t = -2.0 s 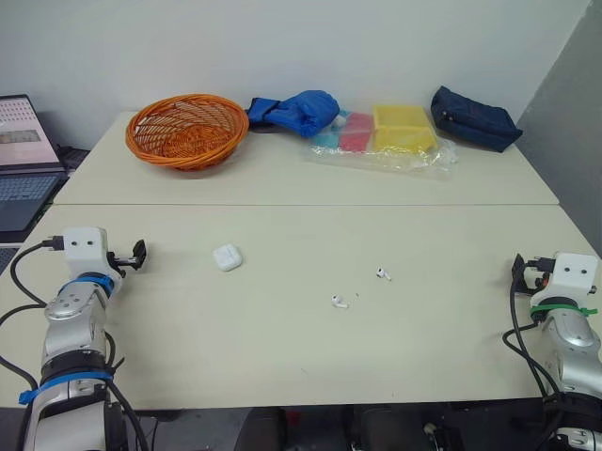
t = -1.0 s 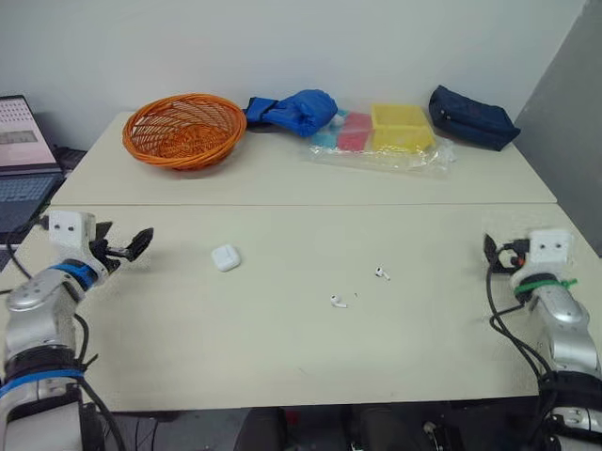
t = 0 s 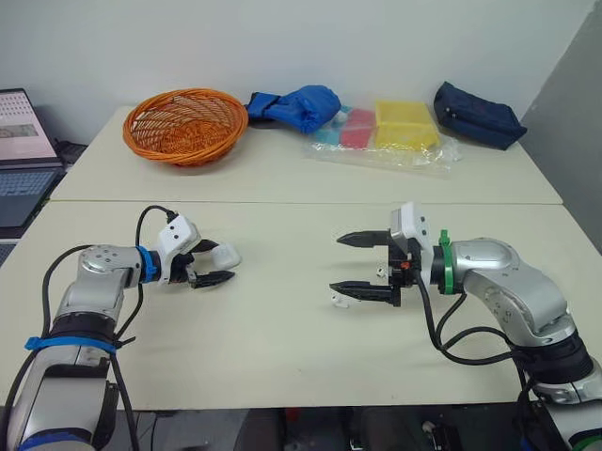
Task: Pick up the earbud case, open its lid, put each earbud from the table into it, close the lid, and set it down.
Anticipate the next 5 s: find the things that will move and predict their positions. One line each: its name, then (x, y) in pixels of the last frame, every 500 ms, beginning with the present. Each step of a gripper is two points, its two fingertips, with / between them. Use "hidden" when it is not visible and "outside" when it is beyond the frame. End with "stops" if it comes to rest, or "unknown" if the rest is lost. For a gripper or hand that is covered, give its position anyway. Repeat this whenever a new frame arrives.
white earbud case: (227, 257) (229, 256) (301, 202) (317, 210) (324, 210) (330, 210) (337, 210) (331, 234) (323, 234) (317, 230) (317, 231)
left gripper: (235, 273)/(219, 245) (235, 269)/(222, 246) (305, 220)/(299, 184) (315, 227)/(317, 191) (316, 231)/(318, 190) (316, 235)/(319, 189) (317, 239)/(320, 188) (304, 241)/(313, 197) (312, 242)/(319, 221) stops
right gripper: (329, 286)/(336, 241) (335, 287)/(343, 242) (339, 252)/(354, 224) (311, 232)/(332, 215) (315, 228)/(334, 214) (319, 225)/(335, 213) (324, 221)/(337, 212) (324, 245)/(337, 230) (315, 244)/(329, 228) (310, 241)/(325, 225) (310, 241)/(325, 225)

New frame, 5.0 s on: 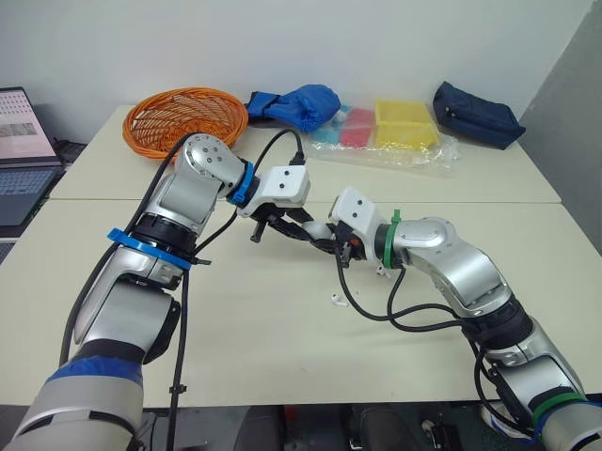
white earbud case: (317, 231) (317, 232) (320, 235) (324, 236) (332, 230) (336, 229) (329, 222) (316, 209) (308, 201) stops
white earbud: (339, 302) (339, 302) (339, 302) (339, 302) (339, 302) (339, 302) (339, 302) (339, 302) (339, 302) (351, 299) (421, 310)
left gripper: (312, 240)/(315, 223) (312, 241)/(315, 224) (319, 245)/(317, 229) (326, 247)/(320, 233) (333, 241)/(326, 228) (337, 241)/(329, 227) (332, 236)/(323, 222) (321, 224)/(310, 211) (314, 215)/(302, 204) stops
right gripper: (310, 241)/(325, 225) (310, 242)/(325, 225) (325, 241)/(340, 210) (337, 239)/(353, 197) (338, 233)/(353, 193) (343, 220)/(359, 183) (339, 242)/(355, 205) (327, 290)/(341, 252) (322, 314)/(333, 279) (341, 305)/(344, 291) (414, 316)/(414, 305)

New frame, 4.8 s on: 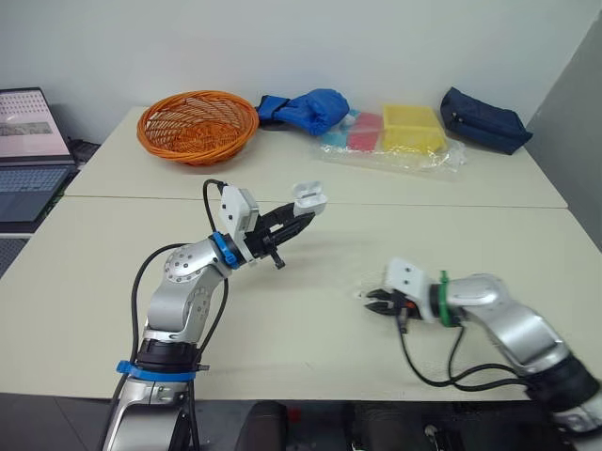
white earbud case: (309, 199) (314, 206) (317, 212) (318, 212) (319, 213) (318, 213) (320, 214) (322, 216) (324, 209) (328, 192) (330, 184)
white earbud: (371, 300) (496, 325) (516, 319) (520, 322) (523, 325) (519, 323) (497, 311) (474, 299) (431, 263) (358, 189) (327, 165)
left gripper: (315, 213)/(304, 203) (320, 220)/(309, 210) (323, 226)/(311, 216) (324, 226)/(312, 216) (325, 227)/(312, 216) (325, 228)/(313, 217) (326, 229)/(314, 218) (327, 230)/(315, 219) (331, 223)/(318, 213) (338, 204)/(323, 196) (340, 196)/(325, 189)
right gripper: (364, 305)/(366, 295) (488, 333)/(487, 320) (507, 326)/(505, 315) (513, 331)/(511, 316) (518, 335)/(516, 317) (514, 333)/(513, 317) (492, 319)/(492, 305) (469, 304)/(472, 293) (426, 265)/(431, 256) (351, 189)/(360, 182) (319, 164)/(330, 158)

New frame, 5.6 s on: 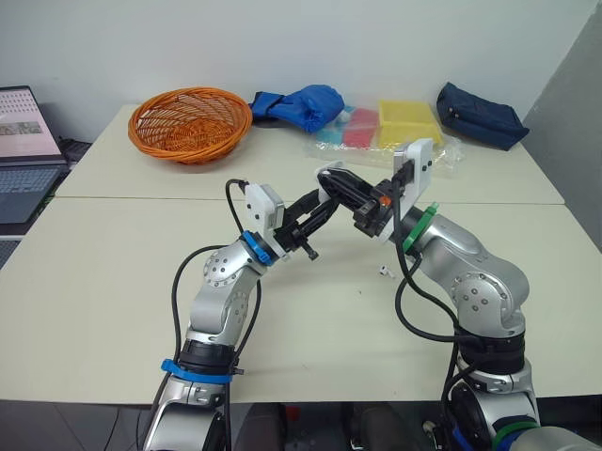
white earbud case: (331, 182) (330, 183) (325, 179) (318, 179) (316, 182) (315, 184) (314, 187) stops
white earbud: (325, 176) hidden (322, 181) (314, 181) (312, 183) (311, 186) (311, 188) (313, 191) stops
white earbud: (384, 273) (384, 273) (384, 273) (384, 273) (386, 271) (438, 295) (503, 325) (520, 329) (532, 333) (535, 334) (519, 328)
left gripper: (340, 196)/(325, 188) (338, 198)/(325, 189) (335, 194)/(320, 185) (327, 195)/(312, 185) (325, 196)/(310, 187) (324, 198)/(309, 190) (323, 200)/(308, 192) (324, 202)/(310, 194) stops
right gripper: (317, 176)/(328, 169) (315, 180)/(335, 168) (336, 168)/(354, 149) (376, 266)/(389, 249) (376, 273)/(385, 260) (429, 300)/(434, 290) (496, 331)/(498, 319) (512, 335)/(513, 315) (524, 340)/(525, 315) (528, 342)/(529, 322) (513, 335)/(515, 322)

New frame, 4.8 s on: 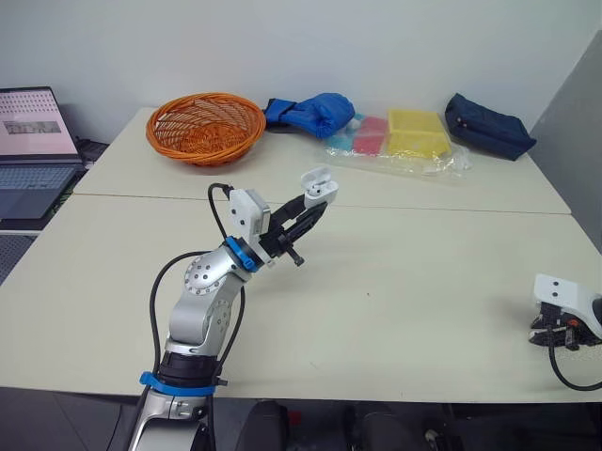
white earbud case: (319, 188) (319, 186) (327, 184) (340, 185) (340, 185) (337, 184) (349, 193) (357, 203) (348, 215) (340, 228) (330, 240)
white earbud: (316, 190) (315, 188) (323, 186) (335, 187) (335, 187) (333, 186) (344, 195) (353, 202) hidden hidden hidden
white earbud: (535, 333) (485, 308) (375, 173) (355, 163) (351, 174) hidden hidden (369, 198) hidden hidden hidden
left gripper: (327, 202)/(312, 194) (328, 200)/(313, 191) (335, 199)/(320, 190) (348, 199)/(332, 191) (348, 201)/(333, 192) (347, 199)/(331, 191) (357, 209)/(342, 199) (362, 219)/(349, 207) (353, 228)/(343, 219) (344, 237)/(337, 231) (323, 247)/(315, 238)
right gripper: (529, 340)/(530, 326) (480, 312)/(483, 301) (366, 173)/(373, 163) (345, 163)/(356, 154) (342, 175)/(353, 166) (342, 178)/(364, 155) (349, 174)/(361, 161) (356, 178)/(361, 170) (362, 213)/(369, 189) (368, 249)/(378, 208) (372, 271)/(383, 221)

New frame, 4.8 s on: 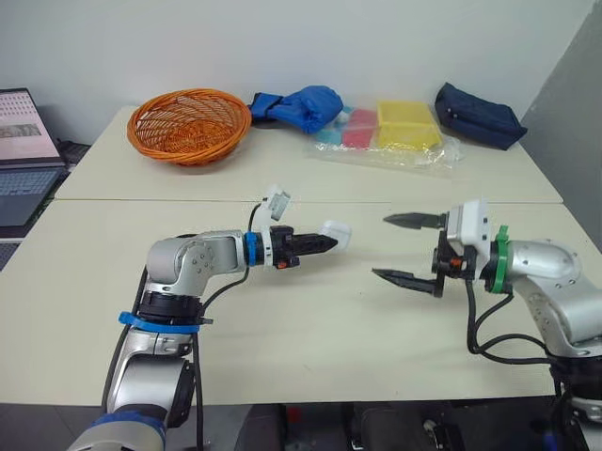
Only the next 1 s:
white earbud case: (335, 236) (323, 247) (311, 258)
left gripper: (339, 242)/(334, 238) (300, 253)/(287, 237) (261, 264)/(241, 237)

